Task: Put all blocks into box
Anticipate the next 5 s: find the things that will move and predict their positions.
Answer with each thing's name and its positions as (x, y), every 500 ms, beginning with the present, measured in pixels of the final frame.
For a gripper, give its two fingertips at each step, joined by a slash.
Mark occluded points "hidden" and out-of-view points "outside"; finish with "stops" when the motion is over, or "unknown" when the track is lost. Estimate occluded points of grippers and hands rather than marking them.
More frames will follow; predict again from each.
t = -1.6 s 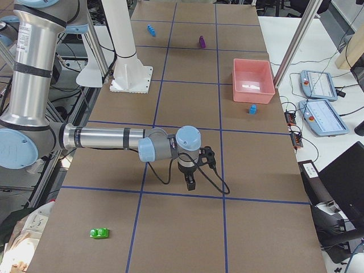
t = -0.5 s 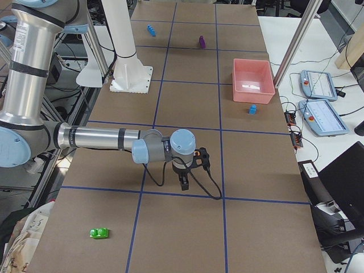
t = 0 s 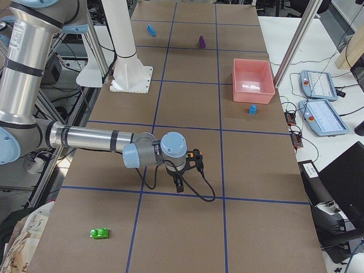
purple block: (202, 42) (202, 42) (202, 42) (202, 42) (202, 43) (202, 43) (204, 43) (213, 44) (222, 48) (231, 56) (238, 68)
orange block: (193, 155) (193, 155) (193, 155) (193, 155) hidden hidden hidden hidden (193, 155) (196, 151) (207, 132)
robot's left gripper: outside/(191, 2) (193, 7)/(190, 10) (198, 20)/(193, 25) (207, 30)/(199, 35) (205, 37)/(197, 42) (202, 42)/(195, 45) (203, 44)/(200, 45) (212, 44)/(210, 45) (222, 49)/(221, 50) (232, 58)/(232, 60) (244, 63)/(244, 66)
robot's right gripper: (175, 169)/(180, 187) (176, 168)/(180, 186) (176, 166)/(181, 184) (180, 166)/(186, 183) (183, 164)/(189, 181) (186, 163)/(192, 179) (189, 162)/(195, 178) (194, 153)/(198, 169) (194, 147)/(195, 161) (194, 147)/(195, 160) (197, 144)/(198, 149)

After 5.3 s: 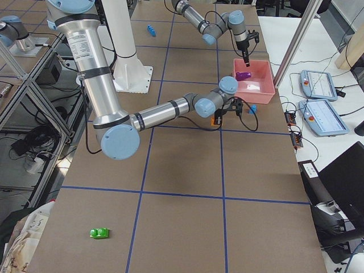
orange block: (214, 121) (226, 110) (238, 100) (250, 89) hidden hidden hidden hidden hidden hidden hidden
robot's left gripper: (247, 63)/(247, 67) (247, 57)/(247, 64) (236, 52)/(236, 58) (223, 43)/(222, 49) (213, 34)/(212, 38) (208, 29)/(207, 33) (208, 28)/(206, 33) (205, 26)/(203, 30) stops
robot's right gripper: (215, 120)/(215, 125) (244, 89)/(243, 93) (254, 76)/(253, 80) (256, 72)/(252, 82) (263, 78)/(258, 89) (262, 105)/(259, 116) (255, 107)/(252, 118) (256, 103)/(254, 113) (258, 98)/(256, 109) (254, 94)/(252, 104) (254, 97)/(252, 107)

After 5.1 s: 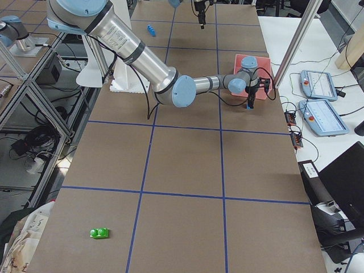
small blue block: (250, 106) (250, 105) (251, 105) (253, 99) (261, 78) (252, 79) (241, 82) stops
robot's left gripper: (204, 26)/(202, 30) (204, 25)/(202, 29) (203, 25)/(202, 28) (204, 24)/(202, 28) (202, 24)/(201, 28) (192, 25)/(188, 30) (175, 28)/(169, 33) (162, 28)/(154, 32) (155, 29)/(147, 31) stops
robot's right gripper: (254, 98)/(252, 108) (252, 101)/(251, 110) (250, 101)/(249, 110) (255, 102)/(254, 106) (263, 78)/(262, 83) (250, 72)/(249, 76) (247, 65)/(244, 75) (249, 62)/(246, 73) (249, 66)/(246, 78) (242, 91)/(239, 105) (211, 126)/(208, 143)

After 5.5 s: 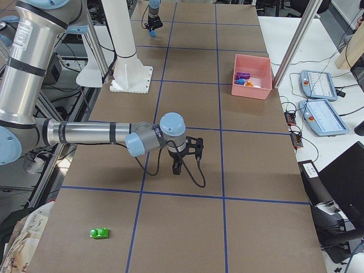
long blue block: (151, 31) (171, 34) (191, 38) (213, 42) (236, 46) (260, 49) (261, 56) (256, 64) (252, 72) stops
green block: (100, 233) (100, 233) (100, 233) (100, 233) (100, 233) (100, 233) (131, 214) (170, 190) (210, 167) (229, 136) (244, 103)
robot's left gripper: (152, 31)/(150, 32) (161, 33)/(159, 34) (189, 39)/(187, 41) (221, 40)/(221, 42) (249, 44)/(249, 45) (263, 47)/(263, 49) (263, 54)/(264, 56) (256, 50)/(257, 56) (243, 36)/(242, 43) (231, 20)/(227, 27) (225, 6)/(220, 13)
robot's right gripper: (182, 154)/(179, 171) (158, 172)/(156, 191) (134, 194)/(131, 214) (113, 213)/(108, 234) (101, 224)/(94, 245) (94, 230)/(90, 244) (93, 233)/(91, 241) (125, 220)/(123, 228) (197, 173)/(196, 180) (236, 111)/(235, 116) (252, 80)/(251, 85)

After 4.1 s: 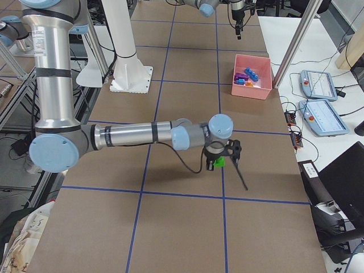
green block: (217, 162) (232, 129) (246, 96) (257, 72) hidden hidden hidden hidden hidden hidden hidden
robot's left gripper: (241, 33)/(239, 40) (230, 17)/(226, 24) (224, 4)/(219, 11) (220, 0)/(215, 6) outside/(214, 4) outside/(213, 1) outside outside outside/(200, 0) stops
robot's right gripper: (208, 160)/(208, 167) (241, 102)/(240, 107) (253, 78)/(252, 82) (251, 69)/(250, 74) (252, 66)/(248, 77) (242, 99)/(238, 114) (218, 145)/(217, 163) (202, 164)/(201, 184) (201, 163)/(201, 183) (202, 156)/(203, 176) (197, 158)/(198, 178)

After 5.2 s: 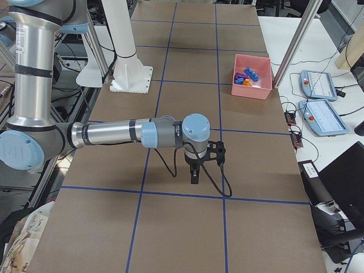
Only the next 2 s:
robot's right gripper: (195, 160)/(195, 180) (192, 167)/(192, 186) (189, 169)/(189, 188) stops

